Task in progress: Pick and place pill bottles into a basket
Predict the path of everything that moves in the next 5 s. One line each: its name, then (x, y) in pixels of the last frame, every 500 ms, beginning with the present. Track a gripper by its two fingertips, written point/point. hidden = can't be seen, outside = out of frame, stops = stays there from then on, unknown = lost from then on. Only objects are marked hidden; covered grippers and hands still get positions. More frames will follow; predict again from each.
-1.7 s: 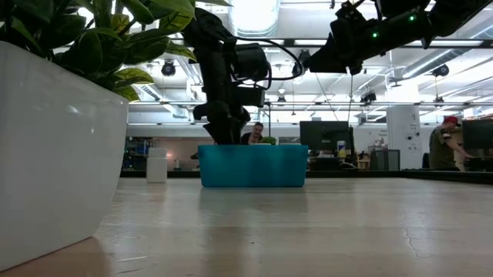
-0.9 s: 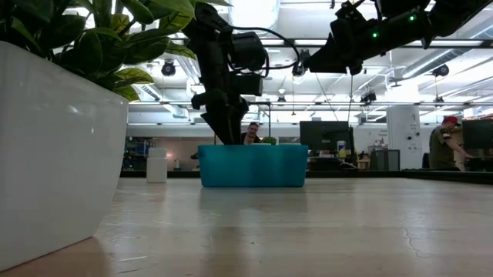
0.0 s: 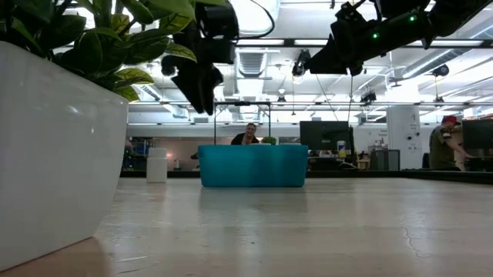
white pill bottle: (157, 165) (157, 165) (157, 165) (157, 165) (157, 165) (157, 165) (157, 165) (155, 165) (151, 160) (164, 142) (186, 111)
robot's left gripper: (213, 112)/(205, 111) (190, 121)/(181, 121) (179, 132)/(172, 134) (170, 145)/(162, 145) (169, 151)/(162, 152) (170, 156)/(163, 158) (171, 159)/(164, 161) (167, 160)/(162, 162) (161, 158)/(156, 159) (174, 137)/(168, 138) (194, 103)/(187, 102)

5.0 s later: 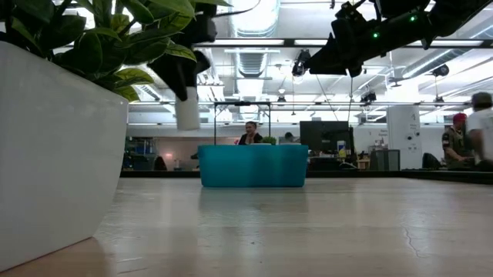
white pill bottle: (187, 109) (202, 109) (208, 113) (214, 117) (219, 121) (221, 133) (223, 144) stops
robot's left gripper: (195, 101)/(188, 100) (212, 95)/(205, 93) (225, 105)/(218, 104) (225, 107)/(219, 107) (228, 109)/(222, 109) (229, 113)/(223, 113) (232, 131)/(226, 131) (236, 124)/(230, 124) (234, 127)/(228, 127) stops
robot's right gripper: (303, 67)/(308, 72) (303, 67)/(308, 72) (303, 68)/(308, 73) (320, 24)/(316, 35) (356, 9)/(345, 22) (368, 26)/(358, 38) (371, 38)/(361, 50) (374, 22)/(365, 36) (373, 3)/(363, 17) outside/(378, 7) (396, 34)/(381, 47)

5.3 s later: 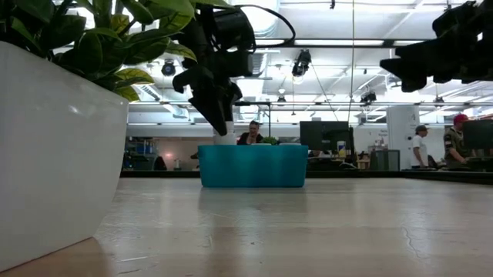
robot's left gripper: (235, 130)/(230, 130) (238, 153)/(233, 155) (241, 157)/(236, 158) (236, 159)/(230, 160) (231, 161)/(224, 163) (230, 160)/(223, 162) (232, 158)/(223, 160) (232, 120)/(224, 120) (219, 51)/(213, 44) (193, 8)/outside (163, 8)/outside
robot's right gripper: (395, 52)/(381, 63) (393, 56)/(380, 67) (393, 57)/(380, 68) (393, 58)/(380, 69) (393, 58)/(380, 70) (393, 60)/(380, 71) (393, 60)/(380, 71) (393, 60)/(380, 71) (392, 34)/(380, 48) (396, 24)/(383, 39) (397, 20)/(383, 36)

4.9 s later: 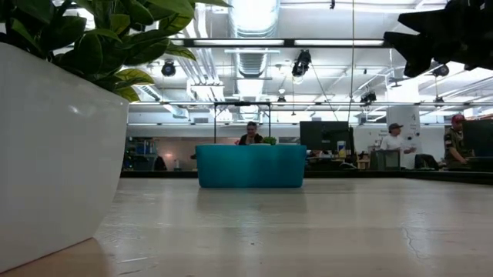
robot's left gripper: (169, 6)/outside (139, 12)/outside (116, 19)/(101, 4) (121, 39)/(105, 25) (117, 38)/(111, 33) (115, 63)/(115, 63) (116, 72)/(115, 72) stops
robot's right gripper: (397, 20)/(384, 35) (395, 21)/(383, 36) (395, 23)/(382, 38) (393, 28)/(381, 42) (389, 37)/(382, 45) (384, 58)/(384, 58) (384, 78)/(384, 78) (383, 84)/(383, 84) stops

